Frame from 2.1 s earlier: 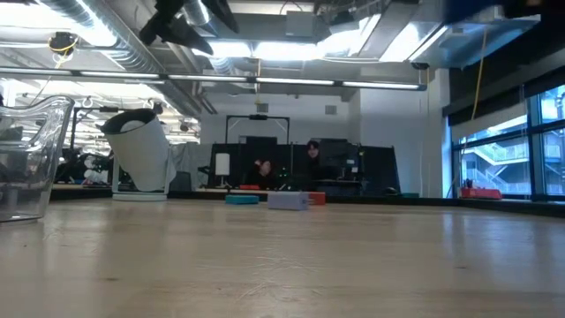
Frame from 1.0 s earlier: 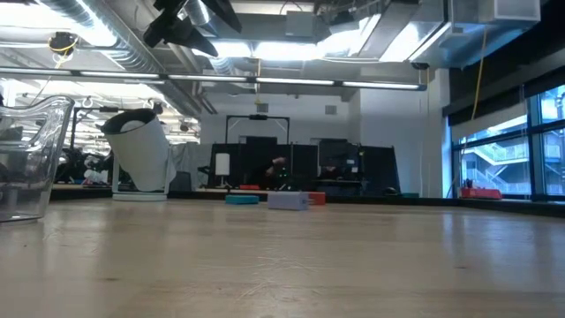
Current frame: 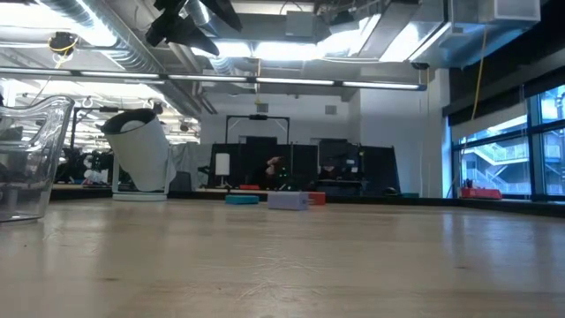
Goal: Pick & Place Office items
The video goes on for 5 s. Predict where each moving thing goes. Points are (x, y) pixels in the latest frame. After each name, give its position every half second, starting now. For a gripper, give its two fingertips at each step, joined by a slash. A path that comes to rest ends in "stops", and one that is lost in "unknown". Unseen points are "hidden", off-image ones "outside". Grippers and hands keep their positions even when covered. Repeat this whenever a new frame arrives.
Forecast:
lavender box: (288, 201) (288, 201) (288, 201) (293, 201) (301, 182) (316, 109) hidden hidden hidden hidden (56, 43)
robot's left gripper: (220, 54)/(241, 32) (277, 88)/(292, 71) (285, 170)/(286, 180) (295, 206)/(295, 211) (294, 204)/(298, 204) (324, 89)/(334, 81) outside outside (292, 12)/outside (200, 66)/(221, 54) outside/(14, 38)
robot's right gripper: outside outside (471, 35)/(483, 50) (455, 53)/(465, 61) (449, 56)/(461, 62) (424, 46)/(440, 53) (412, 38)/(434, 46) (415, 41)/(434, 48) (443, 36)/(456, 57) (440, 21)/(453, 50) (439, 20)/(452, 50)

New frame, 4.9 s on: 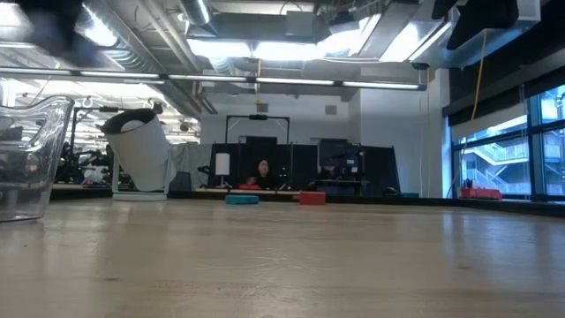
lavender box: (72, 48) (5, 28) hidden hidden hidden hidden hidden hidden hidden hidden hidden
robot's left gripper: (61, 56)/(83, 54) outside outside outside outside outside outside (152, 19)/(195, 3) (187, 56)/(221, 46) (262, 36)/(280, 11) (279, 14)/outside

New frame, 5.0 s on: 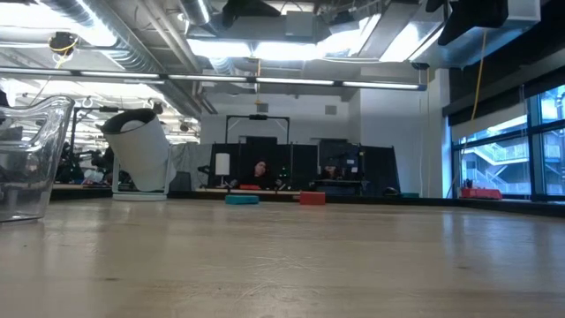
flat teal block: (242, 200) (242, 200) (242, 200) (242, 200) (242, 197) (244, 189) (263, 155) (286, 81) (302, 48) (324, 19) (324, 18)
robot's left gripper: (279, 14)/outside (280, 13)/outside (257, 92)/(272, 87) (246, 167)/(266, 167) (233, 200)/(255, 202) (233, 203)/(245, 204) (264, 164)/(274, 161) (292, 76)/(300, 72) (296, 52)/(304, 52) (314, 24)/(322, 24) (313, 24)/(322, 24)
robot's right gripper: (433, 13)/(443, 45) (408, 10)/(422, 40) (382, 7)/(406, 17) (378, 35)/(400, 44) (381, 45)/(403, 51) (382, 45)/(403, 51) (379, 42)/(400, 49) (373, 41)/(396, 50) (341, 5)/(359, 29) outside/(327, 28) (304, 7)/(318, 36)

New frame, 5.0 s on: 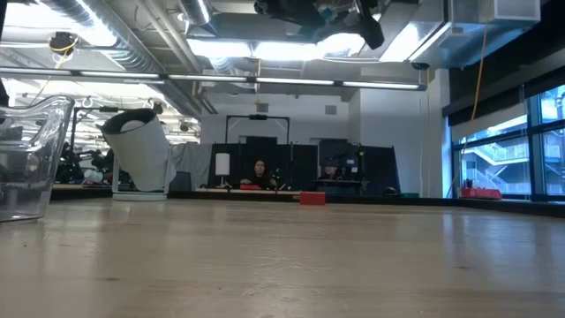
robot's left gripper: (313, 24)/(322, 24) (313, 25)/(321, 24) (315, 19)/(327, 17) (283, 28)/(300, 34) (292, 64)/(307, 57) (276, 82)/(289, 78) (269, 87)/(281, 85) (268, 88)/(281, 85) (266, 86)/(279, 85) (273, 82)/(289, 81) (310, 122)/(321, 121)
robot's right gripper: (304, 7)/(318, 36) (310, 20)/(314, 27) (312, 22)/(315, 28) (350, 32)/(353, 37) (417, 43)/(420, 49) (513, 36)/(519, 41) outside outside outside outside outside

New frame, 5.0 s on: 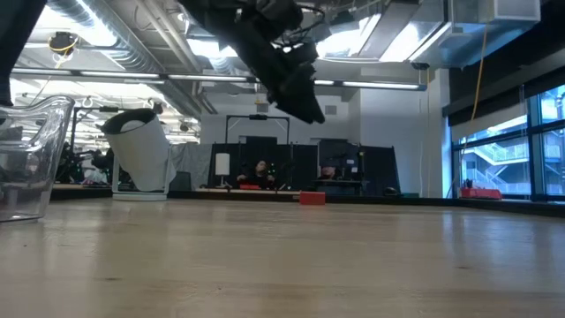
red box: (313, 198) (313, 198) (313, 198) (313, 198) (313, 198) (311, 198) (311, 198) (308, 198) (305, 159) (303, 89) (302, 41)
robot's left gripper: (310, 122)/(321, 121) (305, 154)/(318, 153) (282, 126)/(297, 120) (241, 82)/(257, 72) (232, 70)/(249, 62) (226, 69)/(244, 65) (226, 70)/(244, 66) (226, 70)/(244, 66) (226, 70)/(244, 66) (227, 70)/(246, 64) (242, 64)/(261, 52)
robot's right gripper: outside (454, 50)/(466, 66) (381, 77)/(395, 85) (329, 124)/(333, 126) (314, 165)/(318, 165) (307, 190)/(313, 189) (313, 199)/(315, 196) (309, 198)/(310, 196) (307, 180)/(311, 180) (301, 86)/(307, 91) (305, 46)/(313, 45)

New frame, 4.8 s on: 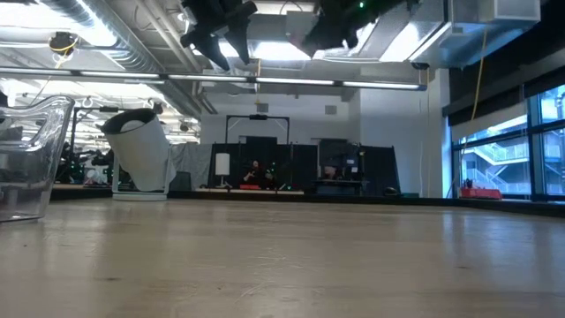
red box: (302, 44) (302, 36) (300, 27) (293, 12) (289, 6) (290, 4) (294, 1) (277, 4) (261, 8) (245, 11) (97, 6)
robot's left gripper: (228, 70)/(247, 64) (268, 42)/(284, 22) (279, 29)/(294, 4) (286, 27)/outside (298, 16)/(305, 0) (301, 9)/outside (304, 3)/outside (305, 0)/outside outside (253, 18)/(258, 2) (112, 10)/outside
robot's right gripper: (300, 47)/(306, 52) (310, 44)/(317, 39) (303, 32)/(309, 25) (297, 19)/(302, 11) (295, 13)/(299, 5) (294, 10)/(301, 3) (294, 10)/(305, 1) (326, 23)/(336, 20) outside/(358, 16) outside/(356, 15) outside/(355, 16)

